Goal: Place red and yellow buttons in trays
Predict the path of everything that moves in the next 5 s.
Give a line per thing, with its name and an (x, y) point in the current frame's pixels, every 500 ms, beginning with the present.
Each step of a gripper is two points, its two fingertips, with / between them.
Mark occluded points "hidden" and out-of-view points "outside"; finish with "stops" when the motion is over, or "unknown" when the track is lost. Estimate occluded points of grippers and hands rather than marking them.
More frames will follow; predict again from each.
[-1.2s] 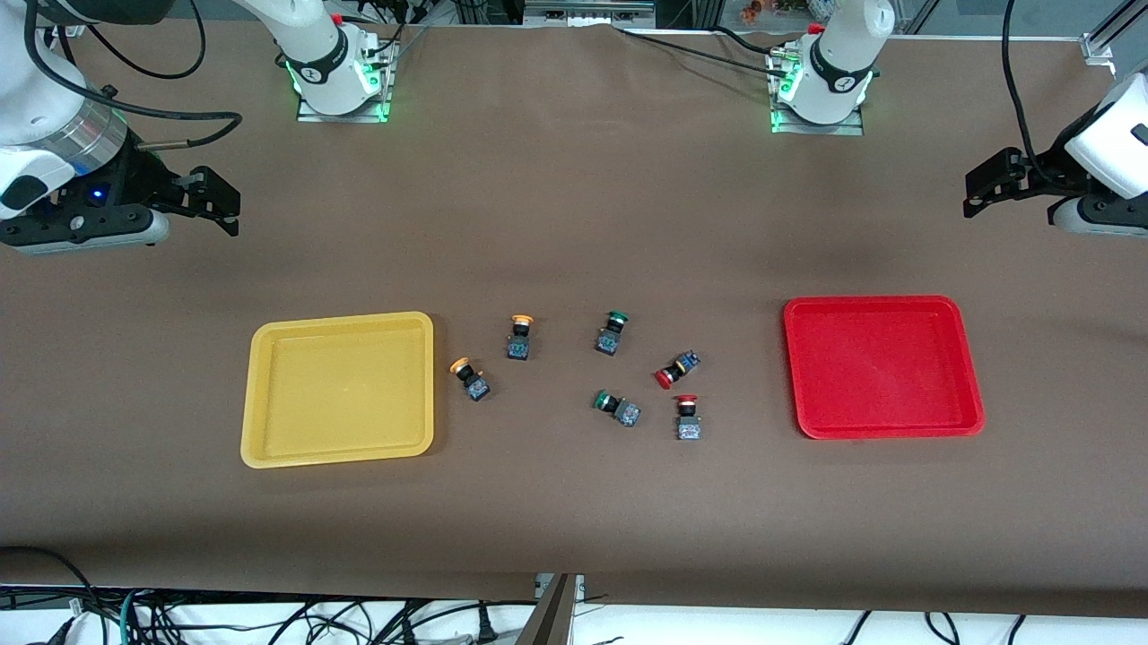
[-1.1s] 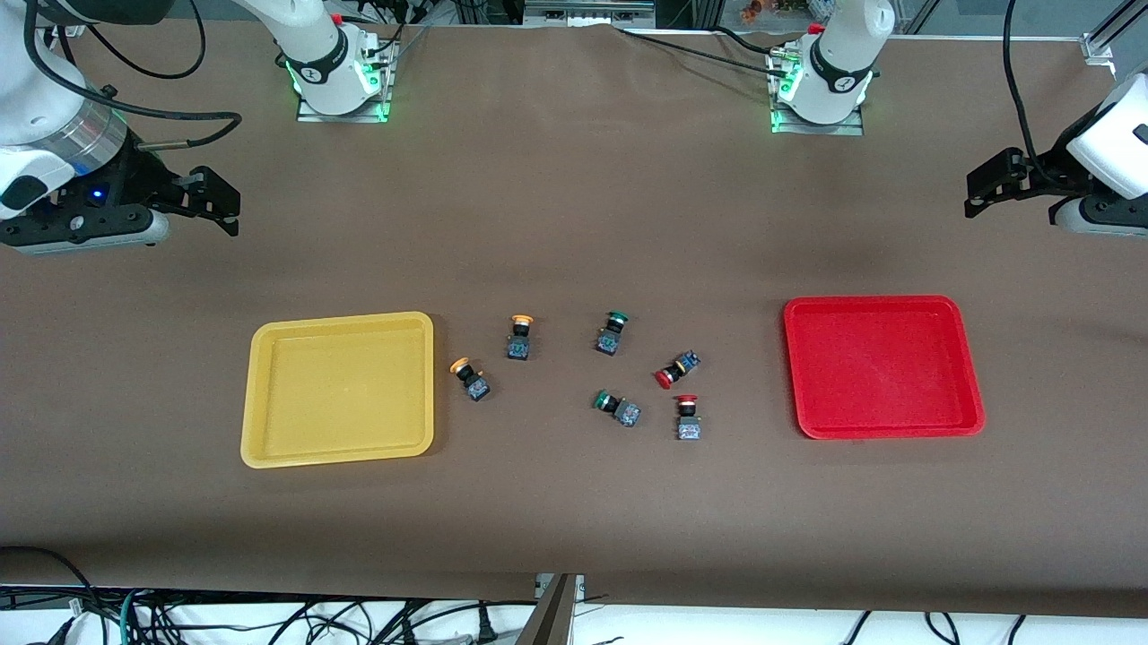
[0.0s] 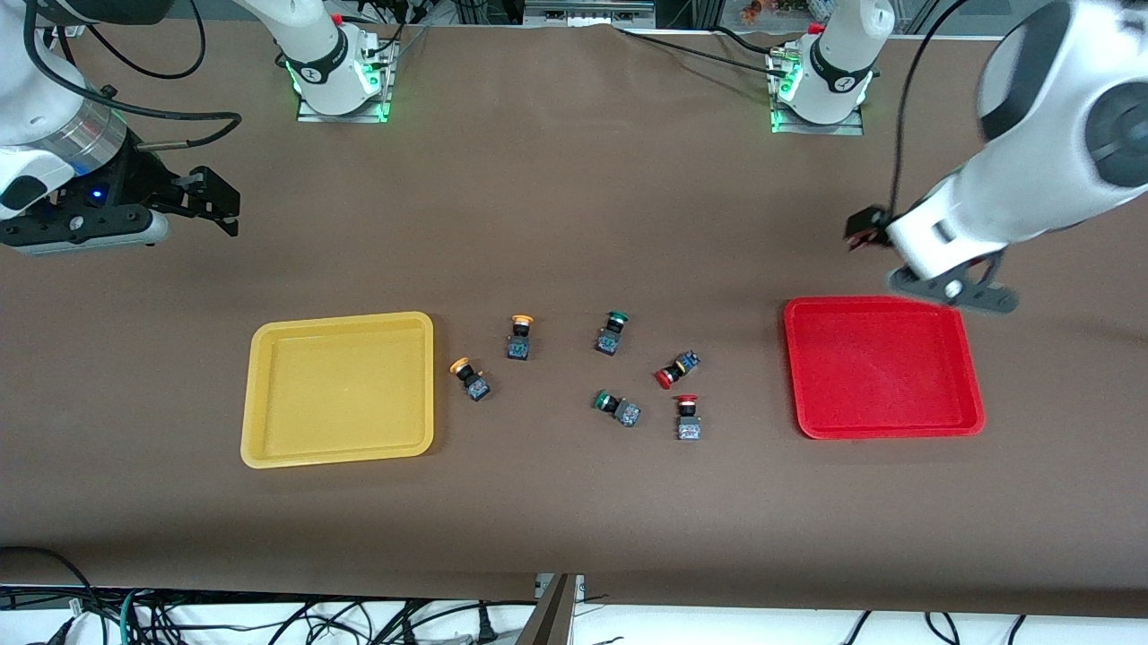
yellow push button: (470, 378) (470, 378) (470, 378) hidden hidden hidden hidden hidden (352, 405) stops
red push button: (689, 419) (689, 419) (689, 419) hidden hidden hidden hidden hidden hidden hidden (848, 366)
robot's left gripper: (860, 241)/(927, 255) (740, 342)/(797, 351) (686, 389)/(739, 397) (663, 412)/(713, 422) (668, 420)/(711, 430) (682, 430)/(704, 435) (793, 432)/(818, 441) (829, 371)/(852, 379) (831, 369)/(871, 381) (750, 346)/(802, 369) (671, 345)/(709, 377)
robot's right gripper: (156, 240)/(231, 232) (215, 270)/(283, 257) (405, 366)/(455, 341) (458, 400)/(501, 374) (461, 402)/(497, 380) (468, 387)/(486, 377) (395, 396)/(415, 384) (328, 417)/(362, 399) (400, 387)/(449, 377) (488, 340)/(533, 345) (508, 336)/(538, 341)

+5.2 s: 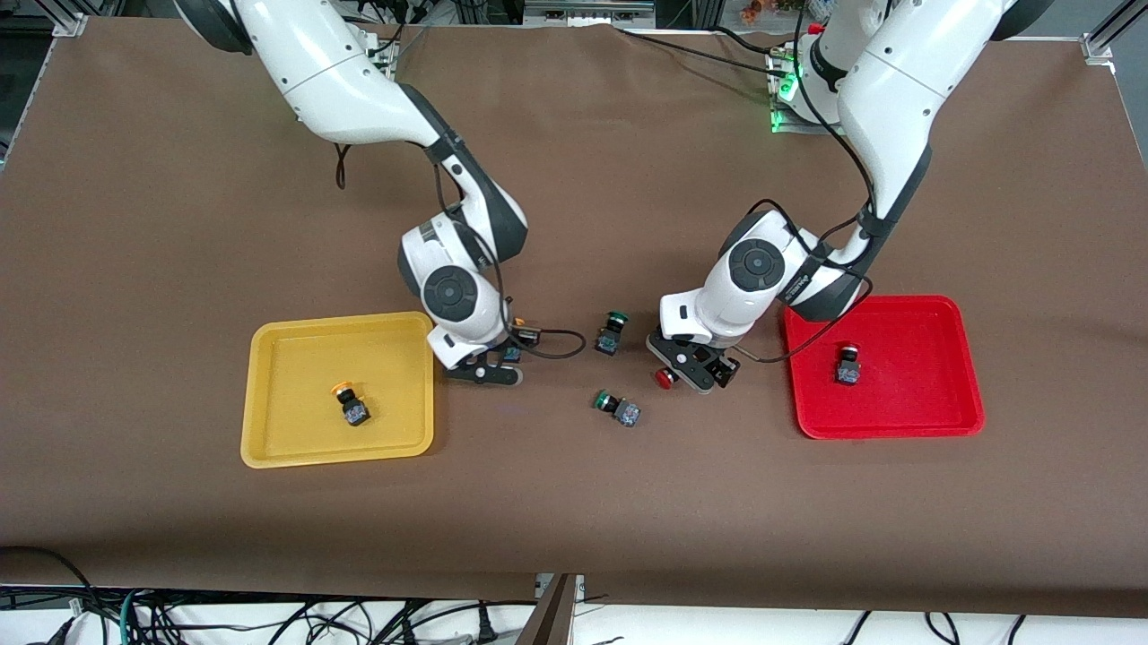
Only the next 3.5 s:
yellow push button: (518, 337) (475, 353) (431, 370) (395, 383) stops
red push button: (678, 369) hidden hidden hidden hidden hidden hidden (893, 369)
robot's left gripper: (670, 346)/(706, 378) (674, 355)/(697, 378) (701, 369)/(714, 381) (853, 356)/(870, 368) (921, 356)/(938, 365) (897, 356)/(919, 367) (927, 316)/(993, 336) (976, 273)/(1049, 282)
robot's right gripper: (499, 341)/(520, 344) (401, 362)/(424, 357) (372, 385)/(394, 379) (358, 391)/(401, 379) (317, 370)/(373, 360) (219, 266)/(286, 262) (213, 251)/(278, 248) (208, 255)/(274, 250)

